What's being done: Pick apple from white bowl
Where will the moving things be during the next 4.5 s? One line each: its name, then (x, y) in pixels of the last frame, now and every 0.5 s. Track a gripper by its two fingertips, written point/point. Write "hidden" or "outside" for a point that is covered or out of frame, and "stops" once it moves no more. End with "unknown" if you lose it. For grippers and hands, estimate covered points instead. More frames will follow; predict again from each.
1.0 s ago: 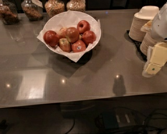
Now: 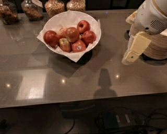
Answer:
robot gripper with yellow fingers: (125, 63)/(127, 20) (104, 50)/(114, 13) (83, 38)/(101, 6) (78, 38)/(96, 10) (73, 39)/(91, 13) (68, 41)/(85, 18) (63, 43)/(79, 23) (63, 43)/(77, 25) (63, 44)/(77, 27) (65, 42)/(78, 28)

